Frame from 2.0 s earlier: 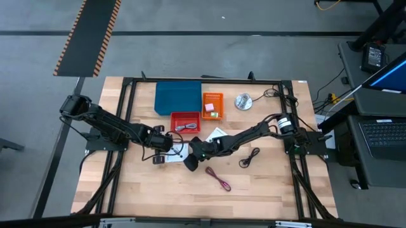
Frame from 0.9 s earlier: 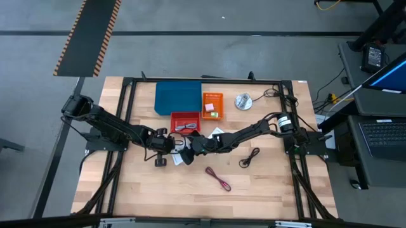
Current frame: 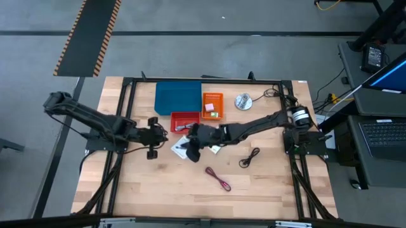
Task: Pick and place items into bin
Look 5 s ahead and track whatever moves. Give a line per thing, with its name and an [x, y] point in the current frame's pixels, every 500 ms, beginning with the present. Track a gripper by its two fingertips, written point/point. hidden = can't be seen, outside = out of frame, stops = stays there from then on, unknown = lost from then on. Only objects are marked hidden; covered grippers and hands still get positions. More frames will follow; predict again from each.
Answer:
white booklet: [182, 148] [183, 119] [191, 94] [190, 90] [190, 92] [191, 96] stops
robot's left gripper: [168, 140]/[168, 140] [166, 136]/[166, 136] [167, 133]/[167, 133] [168, 132]/[168, 132] [168, 132]/[168, 132] [168, 132]/[168, 132] [168, 132]/[168, 132] [168, 132]/[168, 132] [168, 132]/[168, 132] [173, 137]/[173, 137] [175, 139]/[175, 139]
robot's right gripper: [182, 144]/[183, 143] [184, 117]/[184, 116] [191, 90]/[192, 90] [190, 87]/[191, 86] [189, 90]/[190, 89] [189, 92]/[190, 90] [188, 85]/[189, 82] [195, 91]/[195, 87] [206, 103]/[206, 103] [231, 126]/[231, 126] [247, 145]/[247, 145]

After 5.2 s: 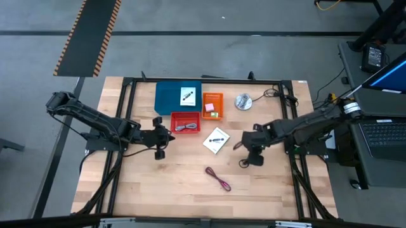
black coiled cable: [249, 158] [249, 158] [248, 158] [243, 157] [227, 145] [216, 135] [205, 126] [192, 118] [184, 117] [182, 120] [184, 125]
robot's right gripper: [249, 150]/[249, 149] [252, 159]/[252, 152] [254, 161]/[252, 154] [247, 158]/[247, 158] [230, 147]/[230, 147] [213, 136]/[213, 136] [206, 128]/[206, 128] [191, 119]/[191, 119] [190, 117]/[190, 117] [189, 124]/[189, 124] [189, 125]/[189, 122]

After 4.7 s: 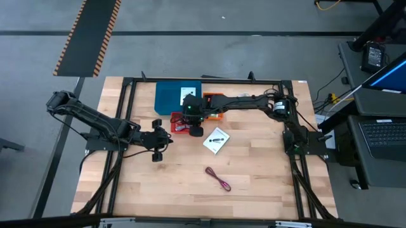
maroon coiled cable: [218, 179] [218, 179] [218, 179] [218, 179] [218, 179] [218, 179] [217, 179] [214, 174] [209, 154] [208, 137] [207, 131]
robot's left gripper: [173, 142]/[173, 142] [173, 142]/[173, 142] [171, 141]/[171, 142] [171, 142]/[171, 142] [171, 142]/[171, 142] [171, 144]/[171, 144] [171, 144]/[171, 144] [171, 145]/[171, 145] [171, 139]/[171, 139] [175, 133]/[175, 133] [175, 135]/[175, 135]
robot's right gripper: [188, 124]/[188, 123] [192, 124]/[192, 121] [203, 138]/[203, 138] [222, 160]/[222, 160] [219, 181]/[220, 177] [218, 185]/[221, 178] [218, 183]/[221, 178] [219, 175]/[219, 175] [211, 154]/[211, 154] [210, 136]/[210, 136] [208, 133]/[208, 133]

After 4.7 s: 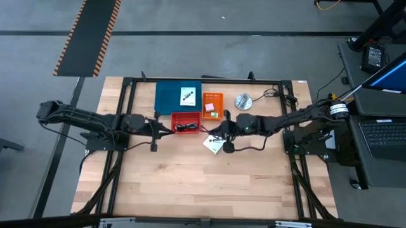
maroon coiled cable: [209, 132] [207, 130] [204, 127] [198, 122] [192, 117] [190, 118] [189, 121] [188, 123] stops
robot's left gripper: [175, 133]/[175, 133] [175, 134]/[175, 134] [175, 133]/[175, 134] [176, 130]/[176, 130] [176, 129]/[176, 129] [176, 129]/[176, 129] [176, 129]/[176, 129] [176, 129]/[176, 129] [176, 132]/[176, 132] [184, 137]/[184, 137] [190, 142]/[190, 142]
robot's right gripper: [209, 133]/[209, 133] [208, 133]/[208, 133] [202, 126]/[202, 126] [195, 113]/[195, 113] [193, 114]/[193, 114] [188, 119]/[188, 119] [188, 121]/[188, 120] [193, 122]/[193, 120] [214, 127]/[214, 127] [230, 133]/[230, 133] [227, 136]/[227, 136]

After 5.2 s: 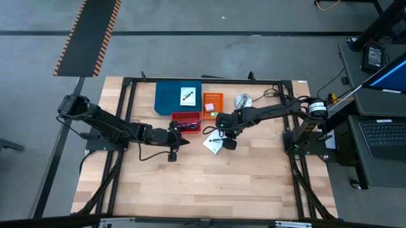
white booklet: [216, 141] [216, 142] [216, 142] [215, 142] [214, 142] [213, 142] [213, 141] [213, 139] [213, 136] [201, 122] [182, 104]
robot's left gripper: [190, 143]/[190, 143] [190, 141]/[190, 141] [196, 145]/[195, 149] [204, 145]/[202, 151] [201, 144]/[198, 150] [205, 142]/[202, 148] [207, 139]/[204, 144] [206, 140]/[206, 141] [204, 141]/[204, 141] [197, 127]/[197, 127] [171, 107]/[171, 108]

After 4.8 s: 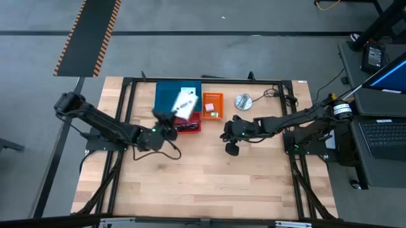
white booklet: [185, 105] [177, 103] [170, 100] [168, 101] [169, 102] stops
robot's left gripper: [179, 113]/[179, 114] [169, 104]/[169, 105] [163, 102]/[164, 103] [163, 104]/[164, 105] [167, 103]/[168, 107] [168, 101]/[169, 106] [171, 105]/[171, 108] [168, 113]/[168, 113] [166, 124]/[166, 124] [161, 116]/[161, 116] [160, 111]/[160, 111]
robot's right gripper: [221, 137]/[221, 137] [219, 137]/[219, 137] [219, 131]/[219, 131] [218, 130]/[218, 130] [218, 130]/[218, 130] [218, 130]/[218, 130] [217, 127]/[217, 127] [220, 123]/[220, 123] [221, 128]/[221, 128] [228, 121]/[228, 121] [238, 117]/[238, 117]

